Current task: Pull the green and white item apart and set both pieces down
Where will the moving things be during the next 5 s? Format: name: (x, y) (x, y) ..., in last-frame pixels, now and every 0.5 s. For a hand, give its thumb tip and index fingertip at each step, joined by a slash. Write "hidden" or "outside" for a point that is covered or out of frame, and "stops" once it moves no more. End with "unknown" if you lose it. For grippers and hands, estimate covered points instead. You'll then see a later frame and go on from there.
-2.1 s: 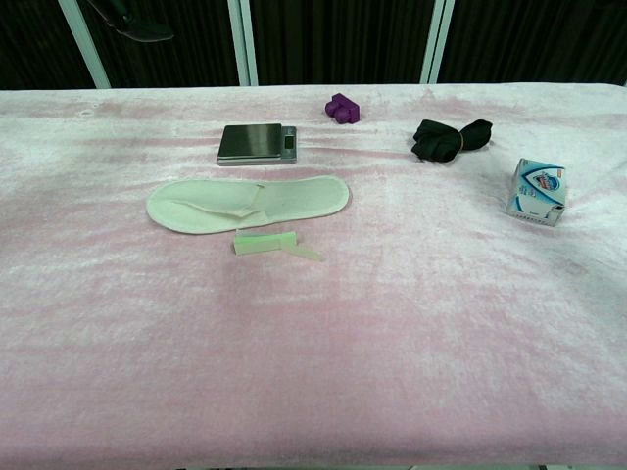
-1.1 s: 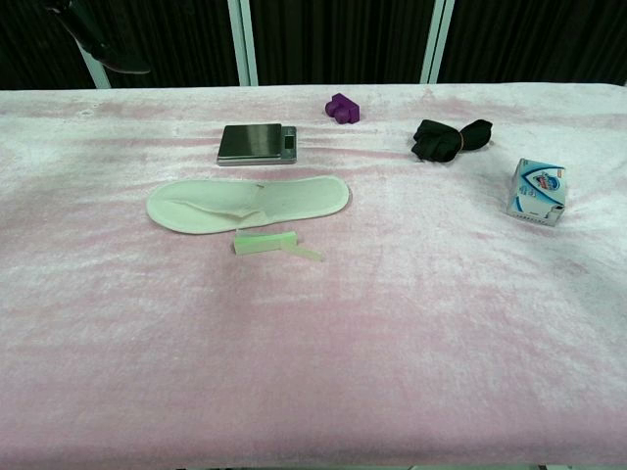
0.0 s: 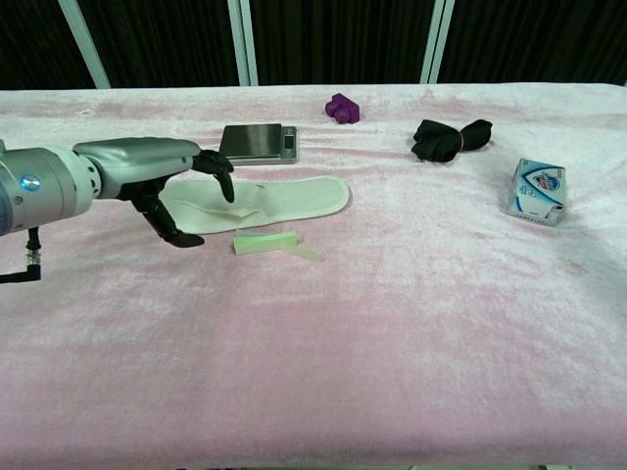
green sticky note pad: (265, 243) (265, 243) (265, 243) (265, 241) (266, 241) (272, 231) (300, 184) (331, 157) (363, 138) (368, 128) (367, 128)
pale green paper strip: (302, 252) (302, 252) (302, 252) (298, 253) (295, 254) (299, 244) (328, 190) (362, 164) (396, 140) (402, 128) (401, 128)
left robot hand: (203, 241)/(231, 202) (248, 246)/(266, 215) (239, 253)/(253, 230) (239, 245)/(246, 231) (242, 241)/(245, 232) (250, 229)/(251, 221) (278, 188)/(278, 178) (308, 159)/(308, 150) (339, 143)/(338, 133) (345, 134)/(344, 124) (344, 134)/(342, 125)
right robot hand: outside outside outside outside outside outside outside outside (510, 135)/(478, 89) (435, 128)/(423, 97) (420, 131)/(420, 109)

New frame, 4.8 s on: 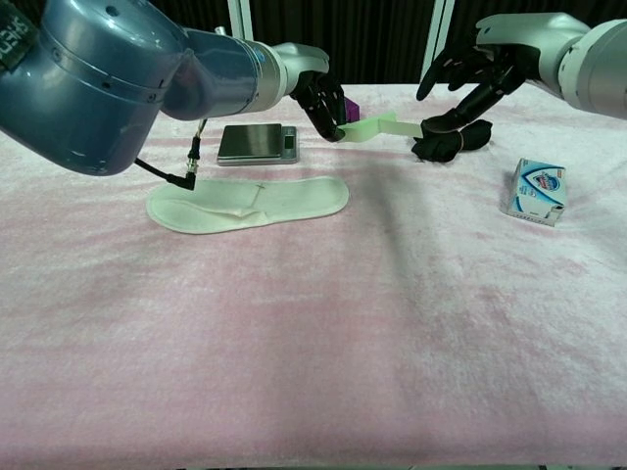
green sticky note pad: (366, 127) (367, 128) (369, 128) (372, 128) (373, 127) (375, 129) (377, 128) (369, 127) (336, 134) (288, 171) (251, 215)
pale green paper strip: (401, 128) (401, 128) (401, 129) (401, 129) (400, 128) (404, 129) (408, 129) (422, 114) (509, 97) (508, 160) (462, 227)
left robot hand: (344, 134)/(342, 124) (345, 135)/(343, 125) (346, 134)/(344, 125) (349, 134)/(347, 125) (350, 134)/(348, 125) (353, 136)/(351, 127) (355, 135)/(352, 126) (348, 133)/(346, 124) (313, 138)/(312, 129) (264, 170)/(264, 161) (226, 214)/(230, 202)
right robot hand: (422, 123)/(418, 99) (417, 142)/(422, 124) (411, 144)/(419, 129) (405, 142)/(413, 129) (402, 135)/(410, 124) (406, 140)/(413, 127) (405, 137)/(411, 126) (430, 114)/(436, 105) (515, 99)/(519, 90) (514, 164)/(518, 155) (466, 233)/(468, 213)

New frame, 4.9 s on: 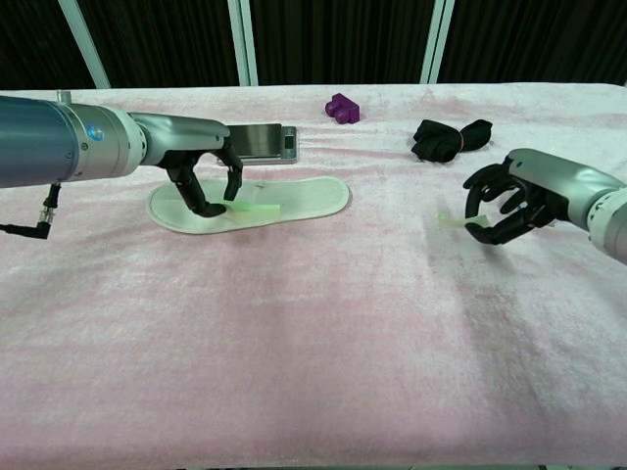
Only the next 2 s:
green sticky note pad: (251, 212) (253, 225) (254, 233) stops
pale green paper strip: (461, 221) (463, 251) (463, 268) stops
left robot hand: (225, 209)/(228, 200) (228, 234)/(239, 211) (212, 208)/(233, 162) (186, 147)/(216, 79) outside
right robot hand: (466, 226)/(470, 216) (464, 259)/(460, 202) (518, 226)/(523, 153) (601, 149)/(625, 93) outside

